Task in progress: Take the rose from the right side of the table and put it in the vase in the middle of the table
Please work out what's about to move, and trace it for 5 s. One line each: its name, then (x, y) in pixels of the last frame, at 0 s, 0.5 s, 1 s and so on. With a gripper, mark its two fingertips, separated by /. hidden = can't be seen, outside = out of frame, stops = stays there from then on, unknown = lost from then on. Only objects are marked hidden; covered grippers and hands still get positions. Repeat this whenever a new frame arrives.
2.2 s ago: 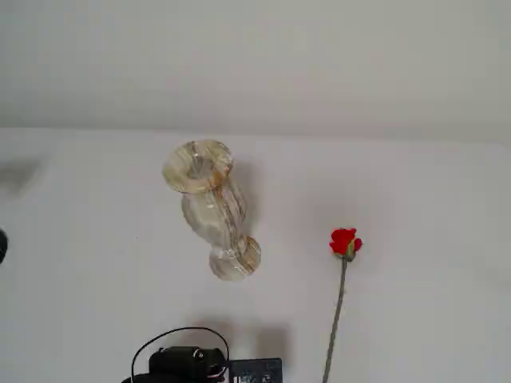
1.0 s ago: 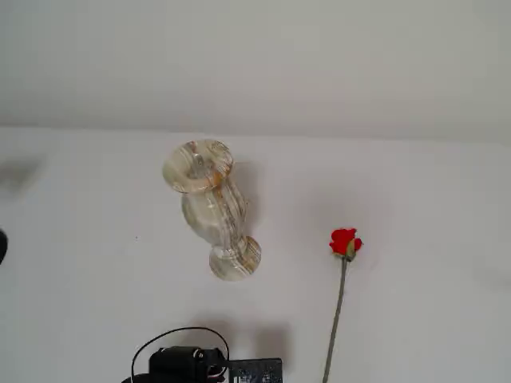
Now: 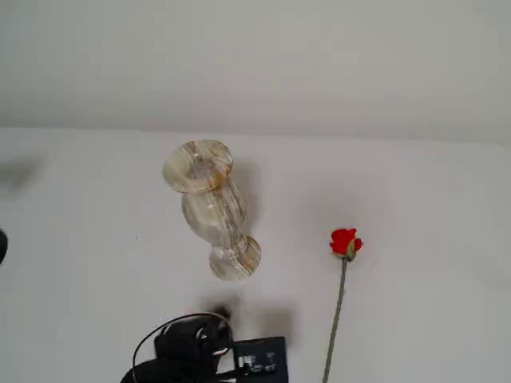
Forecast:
red rose with stem: (341, 294) (341, 294) (341, 294) (338, 294) (332, 293) (326, 293) (332, 276) (325, 222) (200, 122) (133, 67) (151, 79)
black robot gripper: (224, 310)/(220, 314) (278, 290)/(254, 298) (332, 270)/(289, 282) (358, 259)/(309, 273) (341, 261)/(308, 272) (325, 263)/(306, 271) (328, 240)/(318, 245) (326, 172)/(316, 175) (188, 76)/(176, 82) (116, 25)/(104, 33) (146, 45)/(133, 52)

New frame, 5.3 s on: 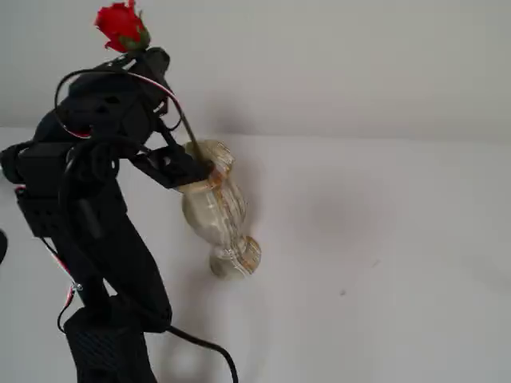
red rose with stem: (161, 85) (171, 99) (180, 126) (184, 144) (184, 148) stops
black robot gripper: (161, 55)/(148, 61) (197, 54)/(154, 73) (230, 71)/(161, 96) (237, 64)/(167, 106) (198, 32)/(163, 100) (126, 14)/(124, 100) (57, 9)/(61, 117) (2, 138)/(67, 186) (31, 244)/(104, 316) (128, 292)/(152, 343) (179, 319)/(182, 339)

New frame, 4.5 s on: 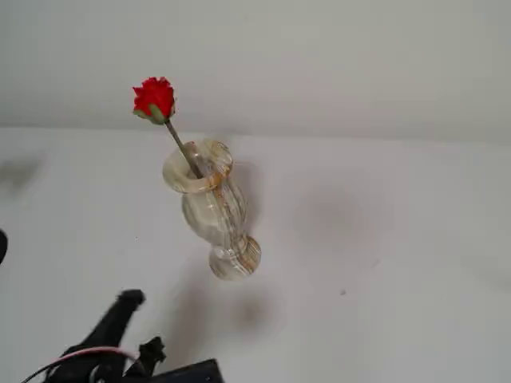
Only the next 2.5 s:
black robot gripper: (135, 295)/(156, 344) (181, 320)/(183, 339) (203, 332)/(201, 340) (213, 337)/(210, 345) (233, 346)/(228, 353) (219, 339)/(216, 346)

